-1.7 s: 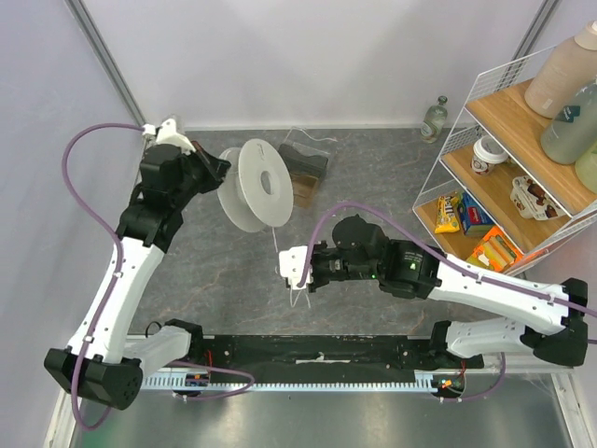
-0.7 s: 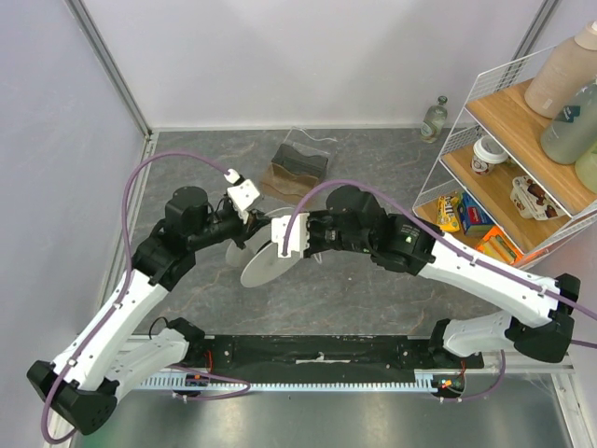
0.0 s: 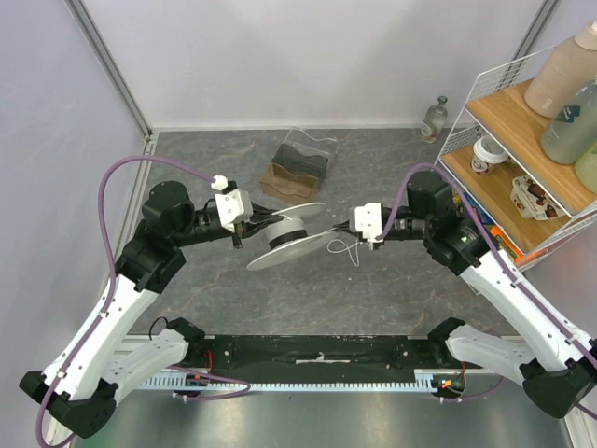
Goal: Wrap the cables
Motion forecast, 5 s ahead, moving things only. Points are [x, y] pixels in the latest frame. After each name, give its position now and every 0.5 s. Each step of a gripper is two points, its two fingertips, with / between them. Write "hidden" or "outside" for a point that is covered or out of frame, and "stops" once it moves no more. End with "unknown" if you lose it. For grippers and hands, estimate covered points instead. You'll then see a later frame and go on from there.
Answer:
white plastic spool: [288, 236] [291, 246] [292, 242] [284, 245] [281, 249] [278, 256] [273, 265] [275, 258] [279, 233] [273, 232] [261, 231]
thin white cable: [339, 243] [356, 237] [360, 236] [356, 236] [353, 239] [355, 244] [358, 249] [356, 253] [349, 262] [314, 271] [302, 273]
robot's left gripper: [282, 215]/[282, 215] [284, 221]/[284, 221] [286, 206]/[286, 206] [278, 225]/[278, 225] [277, 231]/[277, 231] [277, 235]/[277, 235] [274, 244]/[274, 244] [272, 224]/[272, 224] [267, 201]/[267, 201] [259, 201]/[259, 201] [245, 204]/[245, 204]
robot's right gripper: [336, 225]/[336, 225] [354, 219]/[354, 219] [355, 219]/[355, 219] [356, 221]/[356, 221] [355, 224]/[355, 224] [359, 227]/[359, 227] [358, 234]/[358, 234] [357, 236]/[357, 236] [346, 244]/[347, 239] [351, 257]/[354, 237] [336, 294]/[331, 272]

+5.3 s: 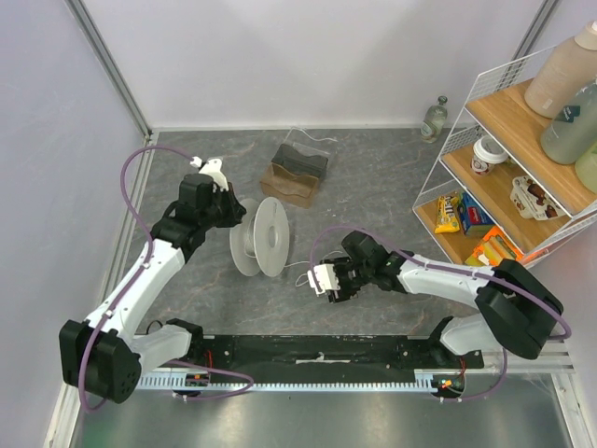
white plastic spool: [259, 237] [260, 239] [263, 242] [263, 240] [263, 234] [264, 228] [264, 219] [269, 219] [272, 234] [275, 240] [274, 193]
thin white cable: [304, 271] [302, 267] [297, 266] [296, 266] [295, 270] [295, 275] [291, 279] [278, 267] [290, 212] [322, 180] [341, 181]
robot's left gripper: [244, 209]/[244, 209] [248, 210]/[248, 210] [246, 207]/[255, 209] [237, 226]/[255, 233] [244, 239]/[253, 242] [252, 232]/[252, 232] [249, 217]/[249, 217] [253, 218]/[253, 218] [256, 232]/[256, 232] [256, 241]/[256, 241] [251, 196]/[251, 196]
robot's right gripper: [331, 294]/[326, 275] [324, 285]/[322, 277] [322, 277]/[322, 277] [321, 280]/[321, 280] [318, 279]/[318, 279] [318, 279]/[318, 279] [319, 295]/[319, 295] [299, 281]/[299, 281] [305, 217]/[305, 217] [368, 154]/[368, 154] [377, 188]/[377, 188]

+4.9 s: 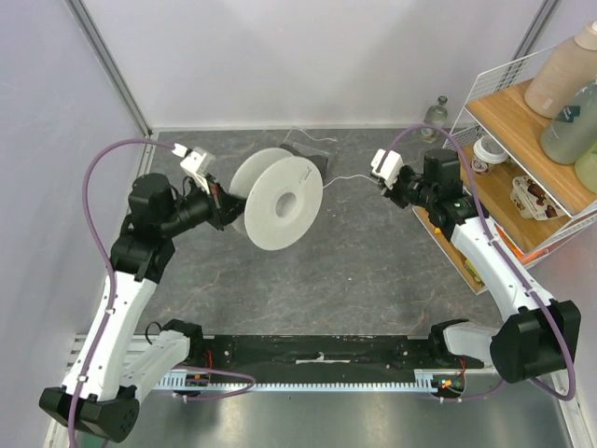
white plastic spool: [275, 198] [264, 154] [269, 160] [282, 190] [292, 220] [296, 235] [301, 238] [302, 213] [305, 198] [308, 205] [308, 224]
thin white cable: [342, 178] [328, 202] [304, 220] hidden hidden [314, 234] [310, 240] hidden hidden hidden hidden
robot's left gripper: [252, 201]/[252, 201] [245, 167]/[245, 167] [250, 168]/[250, 168] [275, 193]/[275, 193] [276, 219]/[276, 219] [273, 230]/[273, 230] [277, 237]/[277, 237] [281, 228]/[281, 228] [281, 189]/[281, 189] [283, 199]/[283, 199] [285, 220]/[285, 220]
robot's right gripper: [379, 184]/[379, 184] [354, 225]/[354, 225] [313, 255]/[313, 255] [285, 230]/[285, 230] [293, 205]/[293, 205] [319, 205]/[319, 205] [339, 224]/[339, 221] [361, 216]/[365, 195] [365, 234]/[373, 209] [355, 247]/[363, 222] [353, 262]/[363, 238]

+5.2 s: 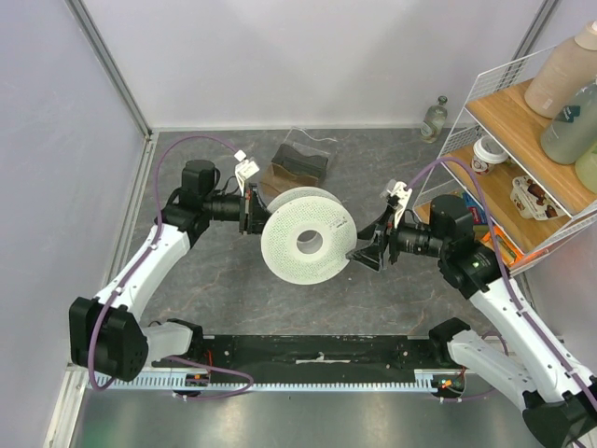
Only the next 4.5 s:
white plastic spool: [308, 234] [307, 241] [304, 248] [307, 251] [302, 253] [296, 250] [293, 248] [300, 247] [306, 247] [306, 247]
robot's left gripper: [286, 228]/[286, 228] [287, 235]/[287, 235] [286, 240]/[286, 240] [261, 222]/[267, 233] [244, 214]/[253, 225] [244, 215]/[254, 226] [245, 220]/[255, 232] [241, 219]/[254, 231] [229, 213]/[247, 224] [193, 196]/[221, 204]
robot's right gripper: [347, 254]/[356, 236] [338, 248]/[341, 241] [334, 252]/[334, 252] [332, 253]/[332, 253] [325, 251]/[325, 251] [318, 242]/[318, 242] [319, 240]/[321, 241] [329, 238]/[342, 238] [344, 231]/[360, 224] [376, 210]/[401, 189]

